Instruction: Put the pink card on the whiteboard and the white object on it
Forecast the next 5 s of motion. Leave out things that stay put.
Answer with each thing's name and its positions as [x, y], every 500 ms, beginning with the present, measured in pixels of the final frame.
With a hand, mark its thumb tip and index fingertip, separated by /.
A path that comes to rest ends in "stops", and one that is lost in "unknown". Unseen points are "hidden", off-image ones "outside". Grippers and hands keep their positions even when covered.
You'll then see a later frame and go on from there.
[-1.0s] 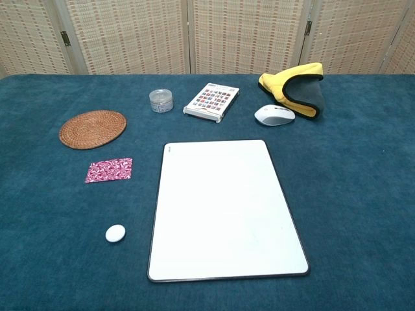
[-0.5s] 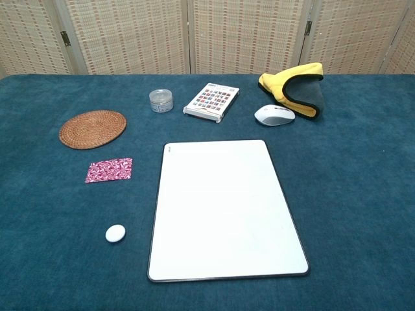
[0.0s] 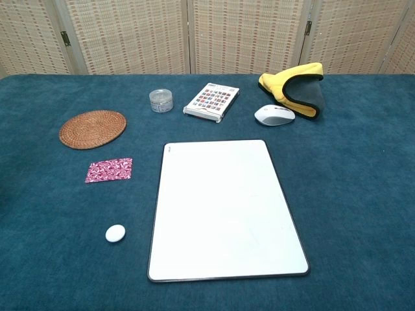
pink patterned card: [109, 170] [109, 170] [109, 170] [109, 170] [109, 170] [109, 170] [108, 173] [135, 161] [175, 166] [196, 180] [200, 183]
robot hand: outside [37, 154]/[67, 110] [77, 175]/[103, 139] [98, 184]/[120, 153] [102, 184]/[121, 155] [102, 186]/[118, 159] [105, 185]/[118, 161] [129, 174]/[144, 149] [166, 177]/[187, 150] [179, 186]/[207, 153] [149, 194]/[177, 165]

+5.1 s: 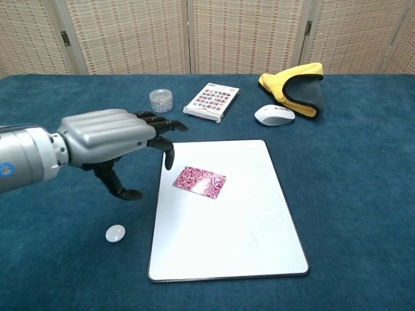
white round magnet: [115, 233] [115, 233] [115, 233] [115, 234] [123, 219] [143, 184] [185, 173] [206, 174] [213, 180] stops
robot hand: [141, 196]/[168, 168] [106, 244]/[139, 217] [107, 243]/[133, 221] [107, 243]/[127, 224] [115, 228]/[131, 212] [136, 192]/[150, 177] [180, 182]/[192, 167] [202, 182]/[212, 168] [199, 174]/[218, 150] [134, 138]/[155, 97] [51, 107]/[64, 64]

